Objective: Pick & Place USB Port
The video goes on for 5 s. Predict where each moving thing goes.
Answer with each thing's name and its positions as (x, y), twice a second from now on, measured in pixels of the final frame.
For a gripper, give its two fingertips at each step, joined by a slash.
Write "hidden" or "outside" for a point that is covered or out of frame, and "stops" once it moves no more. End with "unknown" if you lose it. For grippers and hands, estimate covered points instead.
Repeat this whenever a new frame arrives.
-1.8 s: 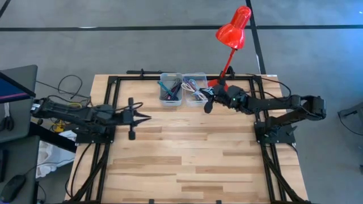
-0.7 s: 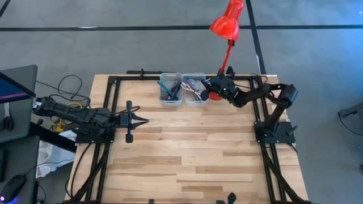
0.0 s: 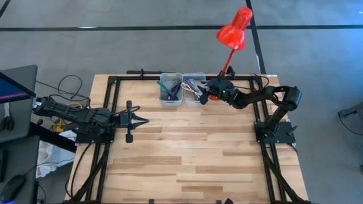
light blue USB cable: (196, 87) (196, 87) (196, 88) (196, 89) (195, 89) (193, 92) stops
robot's left gripper: (149, 120)/(149, 121) (149, 120)/(149, 121) (149, 120)/(149, 121) (149, 120)/(149, 121) (149, 121)/(149, 121) (149, 121)/(149, 121) (149, 121)/(149, 121) (149, 121)/(149, 122) (140, 120)/(140, 120) (135, 120)/(135, 120) (133, 119)/(133, 119)
robot's right gripper: (197, 86)/(200, 82) (193, 87)/(198, 82) (187, 87)/(192, 80) (189, 89)/(194, 81) (188, 85)/(192, 76) (189, 89)/(193, 80) (193, 95)/(196, 86) (189, 113)/(189, 104) (189, 114)/(189, 113) (204, 109)/(204, 109) (221, 111)/(221, 111)

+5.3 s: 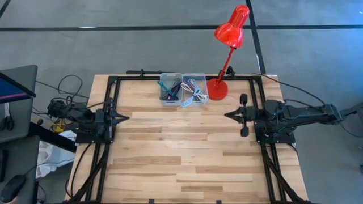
robot's left gripper: (129, 118)/(129, 118) (132, 120)/(132, 121) (136, 124)/(136, 124) (139, 132)/(139, 132) (137, 142)/(137, 142) (140, 135)/(140, 136) (141, 133)/(141, 133) (143, 126)/(143, 126) (143, 127)/(143, 127) (144, 128)/(144, 128) (144, 125)/(144, 125)
robot's right gripper: (224, 114)/(224, 114) (229, 118)/(229, 118) (232, 117)/(232, 117) (231, 120)/(231, 120) (231, 126)/(231, 126) (231, 126)/(231, 126) (231, 125)/(231, 125) (231, 121)/(231, 121) stops

